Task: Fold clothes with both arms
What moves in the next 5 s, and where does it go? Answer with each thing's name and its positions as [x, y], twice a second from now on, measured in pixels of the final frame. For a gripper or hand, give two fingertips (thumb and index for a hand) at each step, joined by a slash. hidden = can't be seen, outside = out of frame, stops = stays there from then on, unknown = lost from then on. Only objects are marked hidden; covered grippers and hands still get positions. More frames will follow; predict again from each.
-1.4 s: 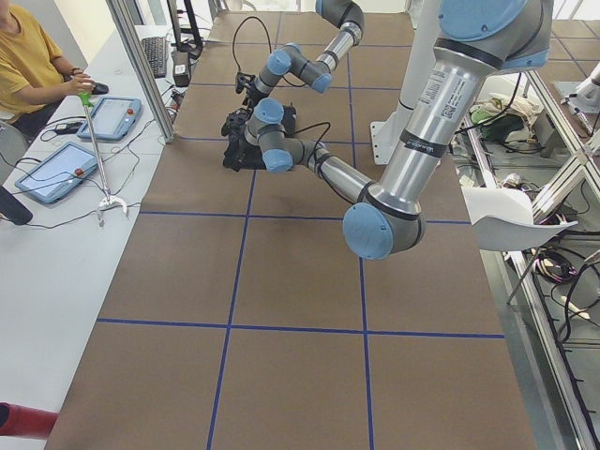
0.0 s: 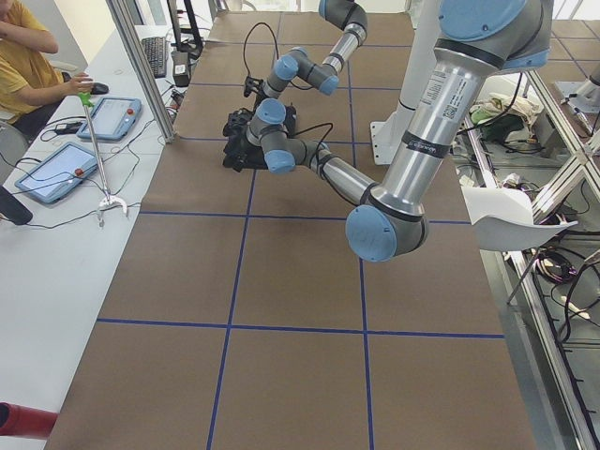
robot's left gripper: [237, 169]/[248, 152] [237, 169]/[248, 152] [237, 168]/[249, 151] [242, 172]/[255, 155] [241, 176]/[257, 162] [232, 219]/[249, 201] [229, 282]/[248, 257] [275, 319]/[286, 287] [288, 328]/[297, 294] [283, 326]/[292, 293] [281, 325]/[291, 291]
robot's right gripper: [251, 119]/[251, 119] [238, 113]/[238, 113] [234, 116]/[236, 110] [246, 105]/[249, 92] [271, 70]/[271, 57] [284, 39]/[282, 29] [302, 14]/[298, 5] [313, 2]/outside outside stops

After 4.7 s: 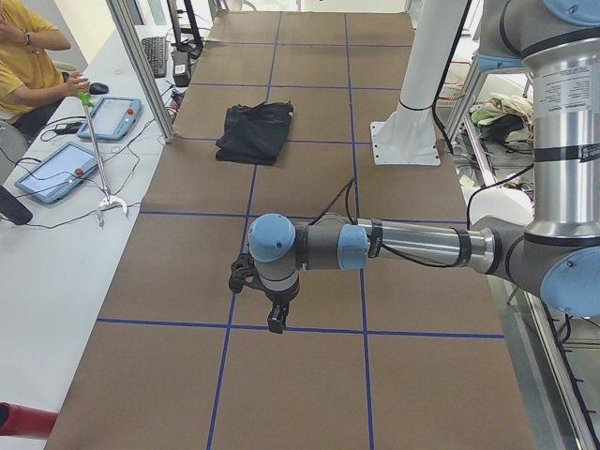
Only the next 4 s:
human hand on the left: [5, 22]/[0, 27] [9, 16]/[0, 23] [8, 18]/[0, 23] [8, 16]/[0, 23] [8, 14]/[0, 23] [12, 17]/[1, 25] [18, 21]/[2, 28] [22, 23]/[4, 29] [25, 22]/[7, 27]
robot's right gripper: outside outside outside [308, 7]/outside [310, 8]/outside stops

